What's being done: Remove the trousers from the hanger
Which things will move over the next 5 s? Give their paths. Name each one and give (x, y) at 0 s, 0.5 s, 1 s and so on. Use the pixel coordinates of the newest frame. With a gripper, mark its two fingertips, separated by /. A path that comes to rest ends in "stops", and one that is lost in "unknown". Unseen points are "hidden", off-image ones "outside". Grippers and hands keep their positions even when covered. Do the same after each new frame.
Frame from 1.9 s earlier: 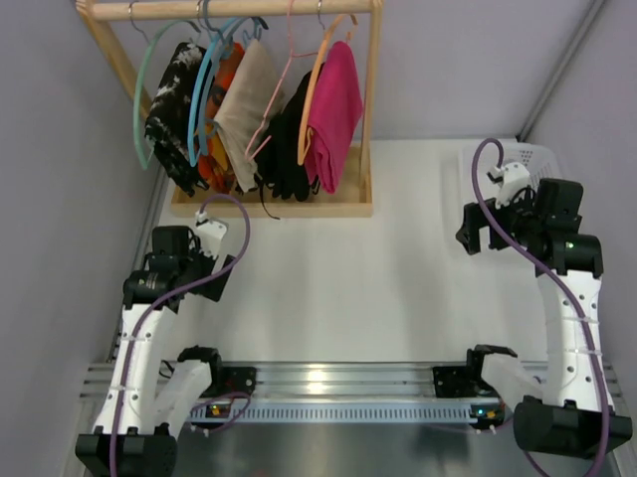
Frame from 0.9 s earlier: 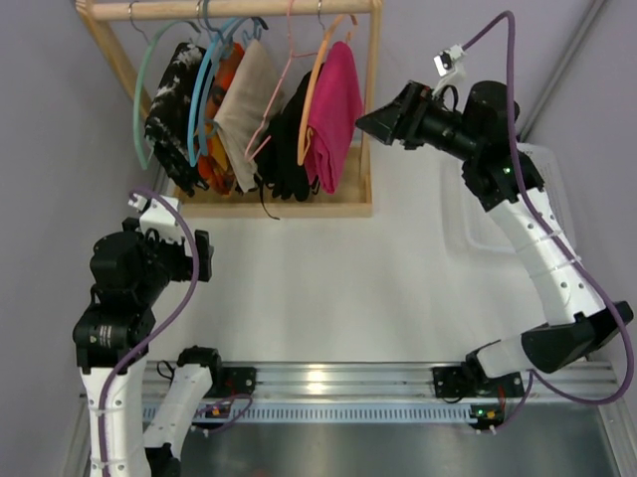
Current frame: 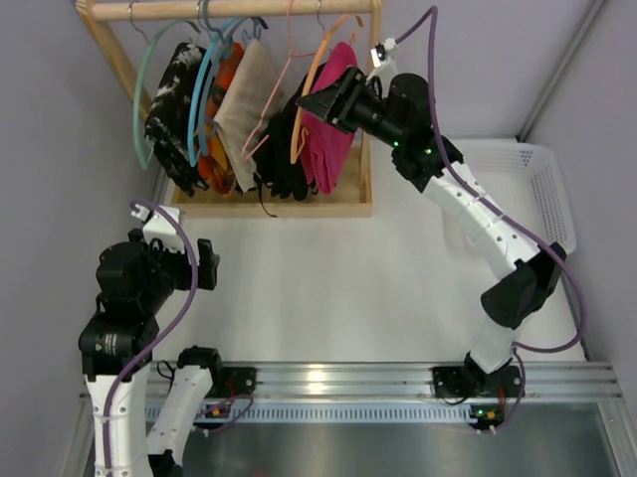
pink trousers: (330, 117) (330, 116) (331, 119) (329, 113) (330, 141) (344, 181) (353, 186) (354, 185) (354, 187) (350, 188) (348, 194)
orange plastic hanger: (320, 84) (320, 84) (320, 84) (317, 83) (324, 108) (340, 157) (352, 167) (353, 166) (352, 168) (351, 168) (350, 176)
black drawstring trousers: (291, 141) (293, 141) (293, 142) (292, 141) (293, 145) (305, 138) (306, 135) stops
pink wire hanger: (286, 87) (287, 87) (286, 87) (287, 87) (286, 87) (291, 84) (292, 86) (296, 89) (301, 90) (298, 91) (296, 89)
robot's left gripper: (176, 249)/(218, 258) (180, 250)/(221, 258) (182, 251)/(223, 257) (185, 251)/(225, 255) (205, 240)/(241, 251) (226, 206)/(254, 225) (266, 165)/(272, 163) (320, 153)/(324, 149) (360, 155)/(364, 147) (377, 154)/(378, 150) (377, 158)/(377, 157)
robot's right gripper: (298, 100)/(308, 107) (286, 97)/(296, 103) (286, 98)/(286, 98) (283, 84)/(283, 85) (294, 119)/(294, 119) (318, 180)/(318, 180) (331, 198)/(331, 198) (331, 198)/(331, 198) (329, 198)/(330, 198) (328, 195)/(328, 195) (347, 208)/(357, 191)

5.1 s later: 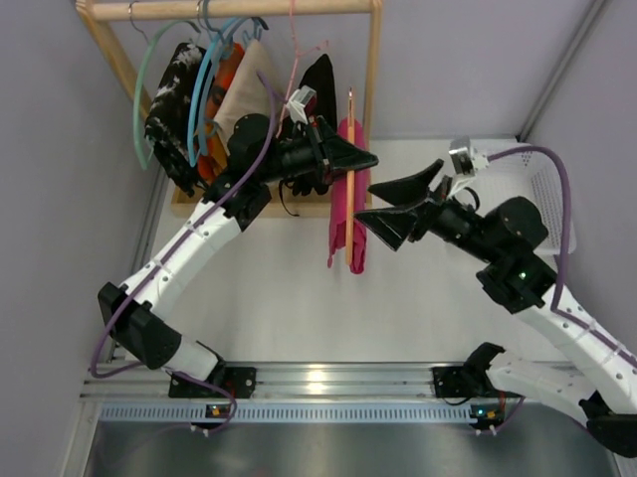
pink trousers: (347, 195) (343, 195) (345, 195) (350, 198) (358, 210) (371, 207) (404, 182) (506, 167) (547, 198) (566, 199) (520, 198)
orange plastic hanger: (350, 177) (348, 174) (348, 173) (348, 176) (346, 187) (345, 193) (341, 201) (336, 206) (336, 206) (331, 197) (329, 195)
robot's left gripper: (376, 159)/(376, 158) (374, 158)/(375, 157) (374, 157)/(375, 156) (374, 159)/(374, 158) (370, 180)/(371, 179) (367, 189)/(367, 188) (365, 196)/(365, 195) (360, 209)/(361, 209) (361, 213)/(361, 213) (355, 213)/(355, 213) (353, 212)/(354, 212)
robot's right gripper: (356, 211)/(368, 189) (360, 243)/(383, 214) (348, 236)/(372, 210) (357, 218)/(358, 216) (374, 208)/(374, 207) (404, 194)/(405, 193) (445, 156)/(446, 155) (551, 123)/(553, 123) (599, 149)/(600, 150) (601, 161)/(603, 161) (547, 156)/(548, 156)

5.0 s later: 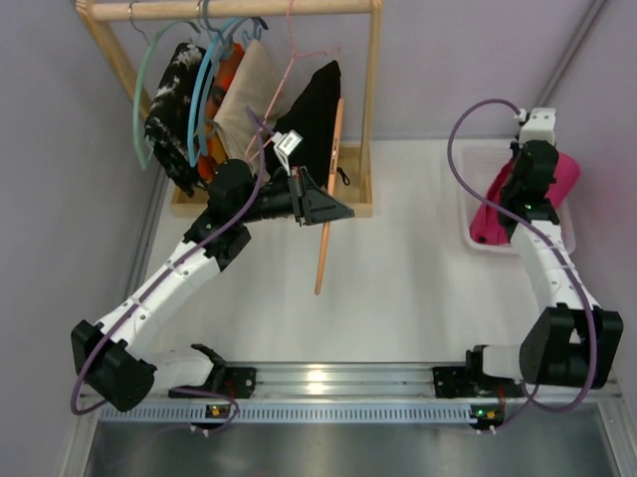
pink trousers: (520, 198) (499, 197) stops
orange plastic hanger: (329, 195) (329, 193) (329, 187) (336, 187) (341, 183) (342, 179) (344, 178) (350, 177) (351, 145) (352, 96) (353, 90)
robot's left gripper: (353, 212)/(354, 212) (353, 212)/(354, 212) (353, 204)/(354, 205) (360, 196)/(360, 196) (366, 183)/(367, 183) (367, 179)/(368, 179) (366, 176)/(367, 176) (344, 180)/(351, 180) (309, 188)/(320, 199) (298, 197)/(312, 209) (294, 195)/(309, 209)
robot's right gripper: (547, 156)/(548, 156) (499, 159)/(533, 161) (500, 143)/(543, 141) (402, 181)/(420, 171) (343, 234)/(354, 221) (330, 237)/(336, 231) (331, 233)/(331, 233) (335, 228)/(335, 228) (334, 195)/(334, 195) (329, 123)/(329, 123) (336, 111)/(336, 111)

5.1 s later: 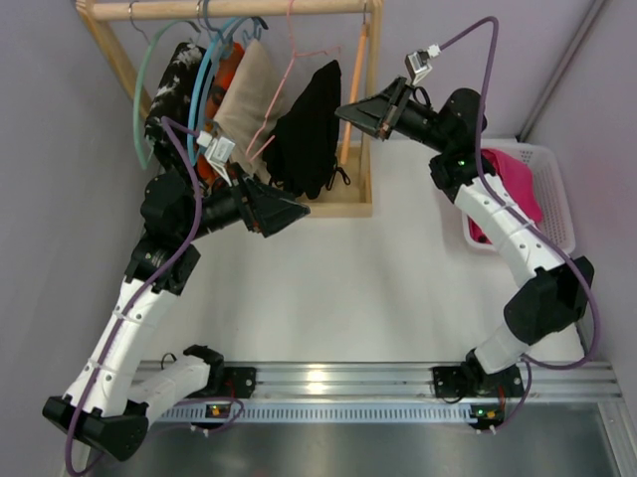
orange plastic hanger: (353, 89) (361, 91) (366, 89) (366, 87) (367, 86) (366, 87) (360, 88) (361, 88) (366, 88) stops
black drawstring trousers: (306, 135) (306, 135) (306, 135) (306, 135) (306, 135) (308, 135) (306, 129) (308, 134) (308, 120) (310, 102) (297, 127)
pink wire hanger: (291, 86) (291, 86) (291, 86) (291, 86) (291, 87) (296, 89) (300, 91) (300, 92) (304, 84) (300, 75) (285, 103)
robot's left gripper: (294, 195)/(309, 209) (288, 193)/(304, 206) (274, 169)/(293, 185) (246, 131)/(278, 141) (252, 124)/(281, 130) (284, 125)/(297, 126) (301, 128)/(311, 126) (314, 114)/(319, 112) (322, 107)/(322, 106) (319, 83)/(319, 82) (305, 122)/(305, 122)
robot's right gripper: (338, 110)/(338, 110) (340, 115)/(342, 123) (350, 135)/(358, 143) (385, 149)/(405, 152) (412, 160)/(439, 158) (418, 164)/(446, 160) (417, 166)/(444, 163) (417, 166)/(445, 164) (417, 169)/(444, 167) (417, 169)/(444, 166) (415, 170)/(442, 161)

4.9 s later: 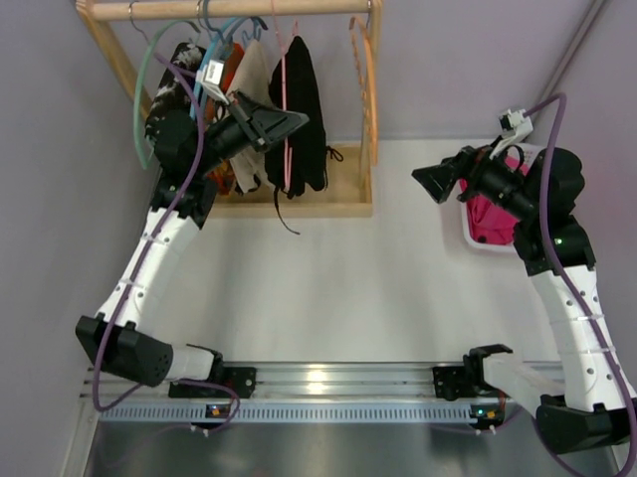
black drawstring trousers: (297, 122) (298, 160) (294, 159) (291, 157) (292, 157) (298, 160) (308, 171) (327, 164) (345, 144) (370, 115) (519, 121)
pink wire hanger: (286, 99) (283, 131) (279, 130) (276, 130) (276, 131) (279, 133) (283, 140) (290, 149) (281, 174) (284, 185) (288, 183)
robot's left gripper: (307, 116)/(307, 116) (302, 155)/(302, 154) (299, 156)/(299, 155) (296, 157)/(296, 157) (295, 158)/(295, 158) (296, 162)/(296, 162) (297, 167)/(297, 167) (298, 189)/(298, 189) (296, 206)/(296, 206) (294, 217)/(295, 217) (295, 220)/(296, 220)
robot's right gripper: (415, 170)/(442, 161) (382, 186)/(409, 162) (307, 220)/(334, 187) (291, 208)/(321, 178) (299, 187)/(314, 174) (311, 173)/(312, 173) (325, 179)/(325, 179) (346, 149)/(346, 149) (366, 112)/(366, 112) (406, 78)/(406, 78) (610, 84)/(611, 84)

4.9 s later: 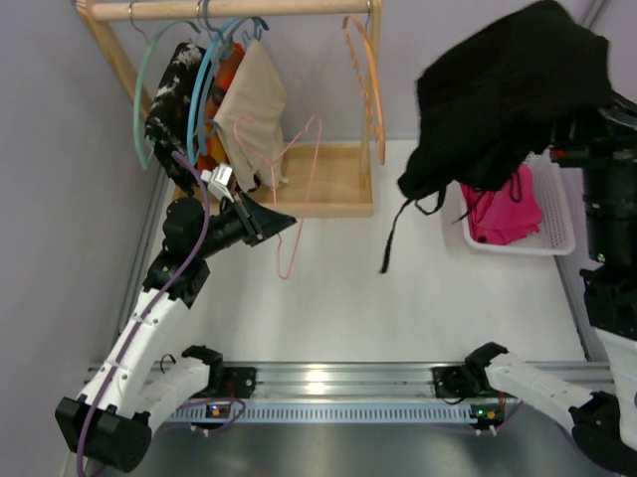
orange plastic hanger: (367, 86) (361, 88) (352, 87) (358, 88) (364, 87) (367, 86) (367, 84) (367, 85) (367, 86) (364, 88) (360, 88)
black drawstring trousers: (503, 101) (591, 210) (558, 187) (532, 196) (518, 201) stops
pink wire hanger: (288, 183) (291, 186) (291, 188) (290, 185) (287, 188) (284, 170) (279, 127) (298, 91) (309, 69) (313, 68) (327, 71)
robot's left gripper: (295, 219)/(295, 219) (297, 221)/(298, 221) (297, 221)/(297, 221) (295, 221)/(296, 221) (292, 228)/(293, 228) (290, 231)/(290, 231) (285, 185)/(285, 185) (302, 131)/(303, 131) (315, 108)/(316, 109) (316, 100)/(317, 101) (332, 104)/(333, 104)
robot's right gripper: (563, 67)/(563, 67) outside (601, 157)/(601, 157) (561, 170)/(561, 170) (512, 175)/(512, 175) (501, 174)/(535, 180) (509, 157)/(550, 159) (515, 142)/(560, 143) (512, 141)/(555, 143) (510, 145)/(554, 148) (510, 148)/(554, 151)

